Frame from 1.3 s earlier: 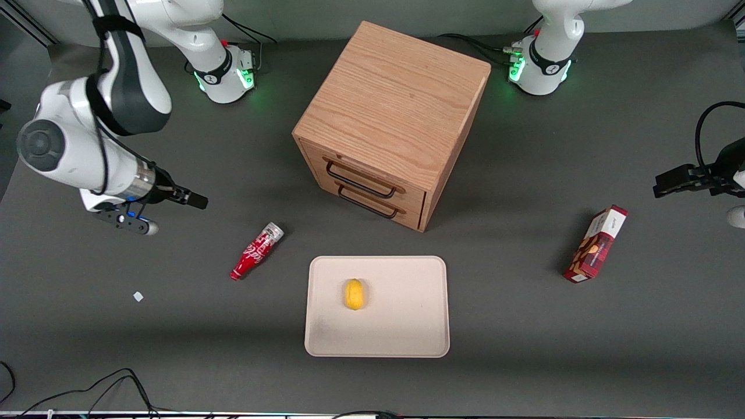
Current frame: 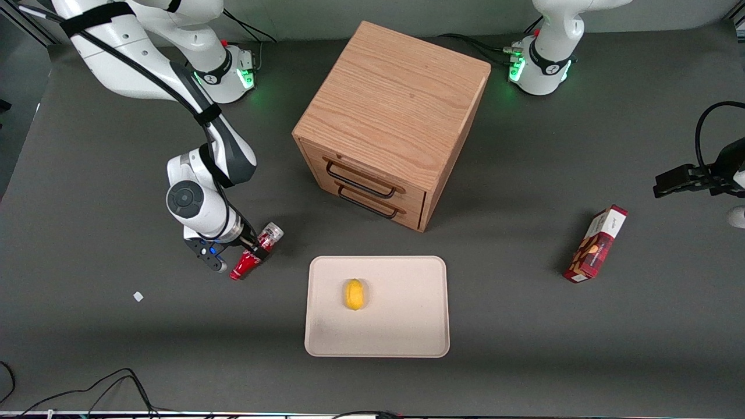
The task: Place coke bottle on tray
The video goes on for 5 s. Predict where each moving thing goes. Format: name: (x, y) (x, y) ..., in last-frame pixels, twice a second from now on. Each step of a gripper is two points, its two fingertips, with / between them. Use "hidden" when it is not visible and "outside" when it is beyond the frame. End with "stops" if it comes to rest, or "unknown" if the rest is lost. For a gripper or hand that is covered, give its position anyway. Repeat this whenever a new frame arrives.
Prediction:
red coke bottle: (257, 250) (257, 250) (257, 250) (258, 251) (256, 253) (240, 248) (208, 235) (192, 228) (233, 256) (282, 288) (297, 292)
gripper: (243, 234)/(264, 253) (249, 240)/(269, 259) (250, 242)/(270, 262) (255, 248)/(267, 260) (256, 248)/(267, 260) (239, 244)/(252, 257) (206, 228)/(220, 243) (180, 214)/(199, 228) (225, 253)/(248, 259) (282, 287)/(302, 290) (302, 295)/(320, 297)

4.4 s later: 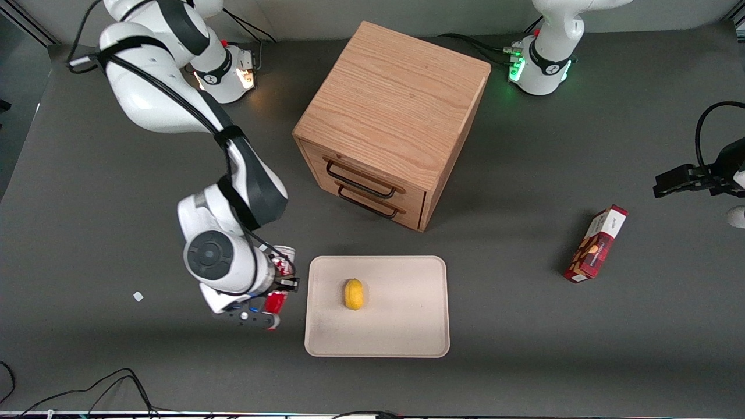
red coke bottle: (278, 286) (292, 291) (306, 295) (318, 299) stops
gripper: (268, 283)/(289, 286) (297, 294)/(316, 296) (309, 295)/(327, 296) (311, 298)/(329, 299) (311, 298)/(330, 299) (303, 299)/(334, 301) (303, 300)/(334, 301) (301, 293)/(334, 296) (266, 242)/(301, 245) (196, 203)/(234, 205) (153, 185)/(195, 183)

